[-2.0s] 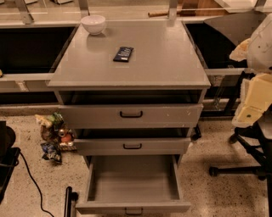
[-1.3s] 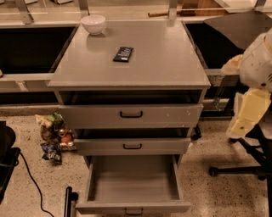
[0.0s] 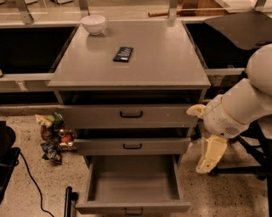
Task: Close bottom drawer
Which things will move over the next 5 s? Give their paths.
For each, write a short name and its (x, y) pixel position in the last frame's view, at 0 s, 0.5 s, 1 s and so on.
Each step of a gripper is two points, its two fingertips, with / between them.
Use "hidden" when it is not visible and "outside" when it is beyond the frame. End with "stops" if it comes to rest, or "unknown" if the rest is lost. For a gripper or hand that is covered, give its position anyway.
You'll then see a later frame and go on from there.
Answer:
robot gripper with yellow fingers: (187, 112)/(199, 171) (169, 136)/(181, 194) (153, 157)/(166, 211) (153, 160)/(165, 214) (155, 171)/(167, 215) (155, 188)/(167, 215) (153, 207)/(159, 215) (153, 212)/(159, 215) (153, 215)/(158, 215) (154, 215)/(160, 215) (155, 215)/(161, 215)

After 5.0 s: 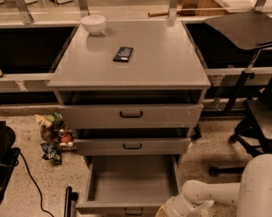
gray drawer with black handle: (133, 183) (133, 183) (133, 183) (133, 181) (133, 178) (133, 174) (133, 170) (133, 167) (133, 166) (133, 164) (133, 161)
robot gripper with yellow fingers: (155, 215)/(161, 215) (154, 215)/(159, 215) (153, 215)/(158, 215) (154, 215)/(159, 215) (156, 209)/(159, 215) (158, 199)/(162, 215) (159, 190)/(167, 215) (159, 186)/(163, 207) (160, 188)/(162, 198) (161, 185)/(163, 194) (163, 175)/(167, 197)

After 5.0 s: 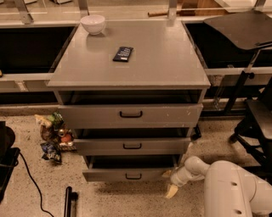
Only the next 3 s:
robot gripper with yellow fingers: (163, 175)/(167, 197) (164, 174)/(169, 194) (166, 175)/(170, 191) (164, 189)/(170, 188) (156, 198)/(167, 182) (151, 189)/(168, 184) (151, 189)/(171, 191)

